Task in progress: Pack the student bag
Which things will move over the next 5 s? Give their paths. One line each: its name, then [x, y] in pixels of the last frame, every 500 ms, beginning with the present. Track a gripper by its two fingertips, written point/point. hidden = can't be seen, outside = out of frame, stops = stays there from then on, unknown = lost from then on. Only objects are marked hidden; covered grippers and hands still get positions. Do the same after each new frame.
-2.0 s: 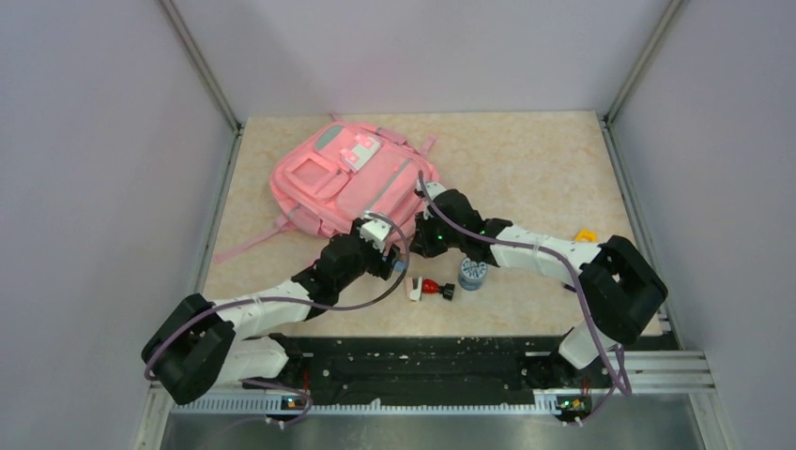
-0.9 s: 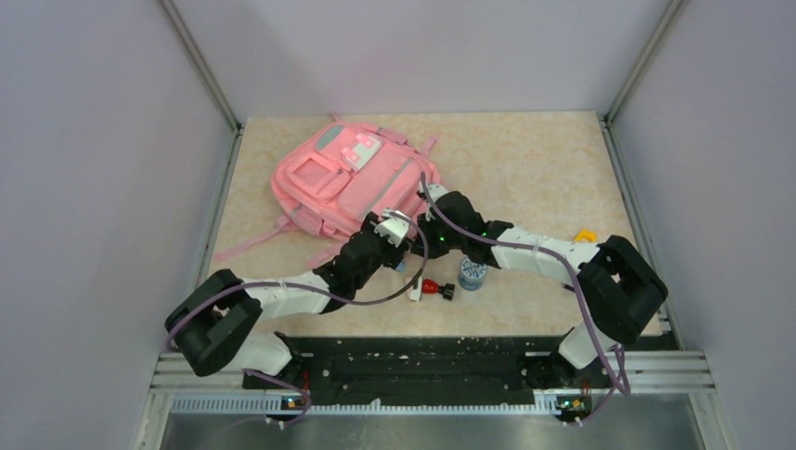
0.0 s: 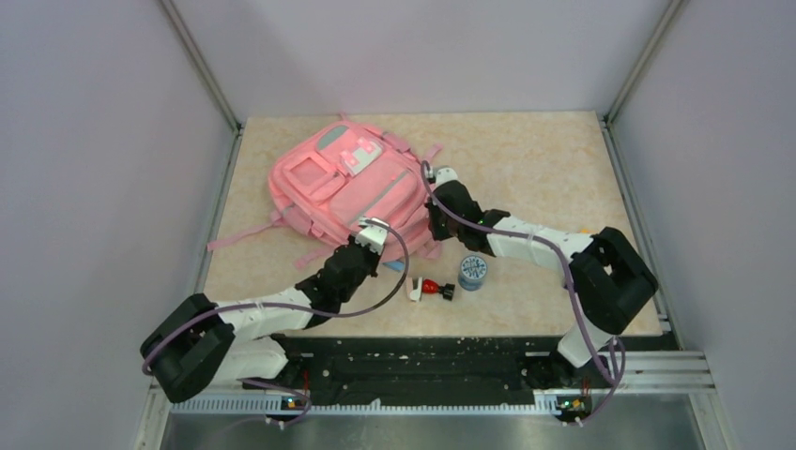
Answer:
pink backpack: [350, 188] [333, 196] [336, 195] [337, 196] [336, 198] [331, 205] [333, 211] [337, 215] [339, 221] [348, 224] [355, 225]
robot's left gripper: [377, 242]/[377, 242] [358, 245]/[364, 246] [386, 215]/[409, 225] [394, 216]/[411, 223] [396, 223]/[396, 223] [380, 225]/[380, 225] [385, 225]/[385, 225] [371, 236]/[371, 236] [358, 243]/[358, 243] [360, 230]/[385, 242] [405, 224]/[433, 236]
robot's right gripper: [433, 225]/[433, 224] [418, 216]/[418, 216] [423, 215]/[424, 214] [424, 216]/[425, 216] [422, 217]/[423, 217] [414, 214]/[414, 214] [423, 212]/[423, 212] [430, 207]/[431, 207] [422, 201]/[423, 200] [435, 209]/[436, 209] [436, 208]/[437, 207]

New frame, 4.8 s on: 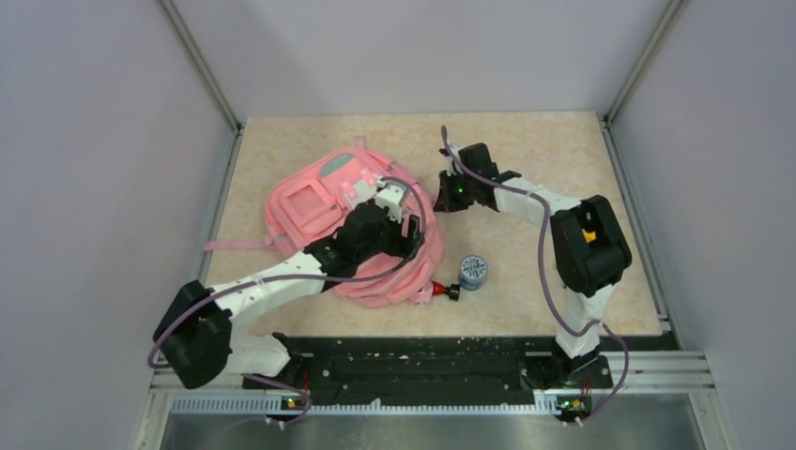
pink backpack: [354, 225] [356, 224] [353, 224] [352, 227] [345, 232] [331, 242] [323, 241] stops
robot's left gripper: [397, 228]/[422, 238] [417, 221]/[442, 235] [421, 228]/[422, 228] [390, 212]/[390, 212] [364, 207]/[364, 207] [356, 224]/[356, 224] [335, 236]/[364, 244] [287, 239]/[315, 225] [264, 259]/[291, 237] [258, 278]/[282, 251] [273, 272]/[275, 270]
robot's right gripper: [436, 209]/[436, 208] [437, 207]/[437, 207] [437, 206]/[437, 206] [433, 200]/[433, 200] [421, 201]/[421, 201] [435, 206]/[457, 201] [427, 225]/[447, 213] [389, 241]/[403, 224] [370, 232]/[380, 213] [368, 234]/[374, 220] [372, 228]/[373, 228]

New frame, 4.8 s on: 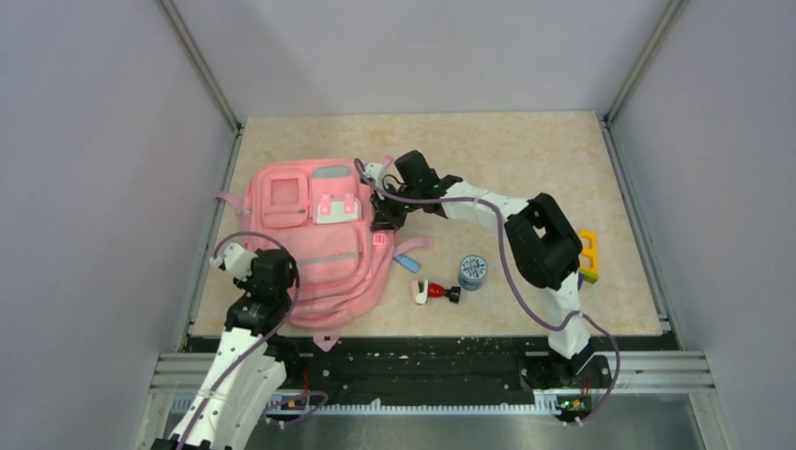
pink backpack: [318, 240] [320, 238] [323, 235] [326, 233] [327, 231] [327, 231] [329, 232] [331, 232] [338, 237] [344, 238] [357, 215]
light blue highlighter: [405, 262] [407, 262] [408, 262] [409, 262] [409, 262] [410, 263] [412, 265] [414, 267] hidden [418, 271] [434, 260]
robot's left gripper: [270, 278]/[279, 267] [273, 268]/[273, 268] [276, 262]/[276, 262] [277, 255]/[277, 254] [277, 253]/[277, 253] [277, 253]/[277, 252] [276, 251]/[276, 251] [276, 253]/[277, 252] [274, 253]/[274, 253] [271, 252]/[298, 235] [324, 242]/[357, 249]
robot's right gripper: [371, 230]/[371, 229] [375, 227]/[375, 227] [380, 231]/[380, 230] [374, 219]/[380, 210] [378, 227]/[384, 214] [381, 228]/[383, 224] [383, 225]/[384, 225] [385, 248]/[386, 248] [382, 271]/[382, 270] [388, 260]/[388, 260] [411, 214]/[412, 214]

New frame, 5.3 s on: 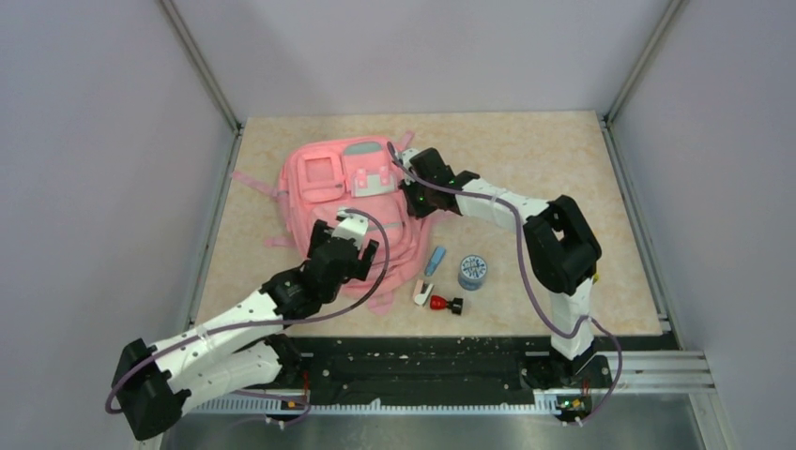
pink backpack: [354, 214] [348, 216] [347, 216] [347, 216] [345, 215] [345, 213] [351, 208] [362, 202] [367, 199] stops
red and black stamp: [445, 303] [443, 319] [439, 343] stops
robot's left gripper: [329, 239]/[362, 252] [337, 232]/[371, 250] [334, 228]/[366, 246] [337, 232]/[367, 250] [337, 241]/[367, 260] [340, 245]/[346, 248] [357, 241]/[357, 241] [396, 221]/[396, 221] [393, 203]/[409, 209] [363, 220]/[386, 231] [377, 231]/[378, 232]
robot's right gripper: [408, 213]/[409, 213] [402, 216]/[403, 216] [400, 218]/[400, 218] [400, 219]/[400, 218] [399, 219]/[399, 219] [395, 222]/[396, 221] [401, 233]/[401, 233] [409, 238]/[410, 238] stops

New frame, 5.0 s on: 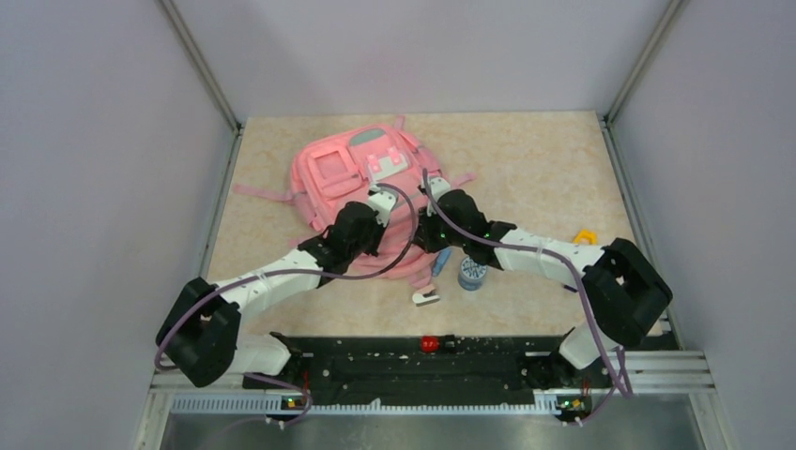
round blue patterned jar: [471, 272] [471, 272] [471, 272] [471, 272] [469, 273] [464, 257] [446, 222] [425, 208] hidden hidden hidden
robot's left gripper: [378, 232]/[379, 232] [382, 230]/[382, 230] [370, 218]/[370, 218] [363, 217]/[363, 217] stops
robot's right gripper: [412, 240]/[412, 239] [387, 249]/[388, 249] [386, 256]/[410, 239] [455, 249]/[490, 240] [456, 272]/[489, 262] [461, 272]/[483, 264] [435, 217]/[456, 211] [416, 209]/[435, 203] [398, 214]/[415, 206] [382, 208]/[403, 197] [399, 218]/[423, 203]

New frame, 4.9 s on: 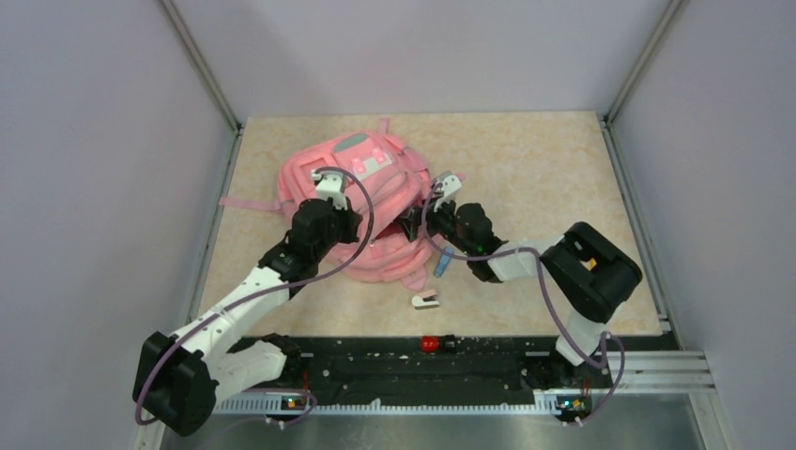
pink backpack: [358, 205] [358, 205] [361, 204] [362, 204] [362, 204] [357, 204] [349, 205] [336, 206] stops
robot's left gripper: [359, 216]/[359, 216] [359, 216]/[359, 216] [360, 217]/[360, 217] [360, 219]/[360, 219] [357, 221]/[357, 221] [352, 224]/[352, 224] [343, 227]/[343, 227] [336, 228]/[336, 228] [336, 232]/[336, 232] [305, 235]/[335, 226] [283, 255]/[310, 236]
robot's right gripper: [396, 216]/[420, 201] [397, 238]/[420, 227] [366, 259]/[385, 250] [374, 250]/[379, 248] [382, 247]/[383, 247] [414, 223]/[414, 223] [418, 204]/[419, 203] [398, 184]/[398, 184] [390, 178]/[396, 173] [395, 172]/[416, 160] [374, 203]/[392, 194]

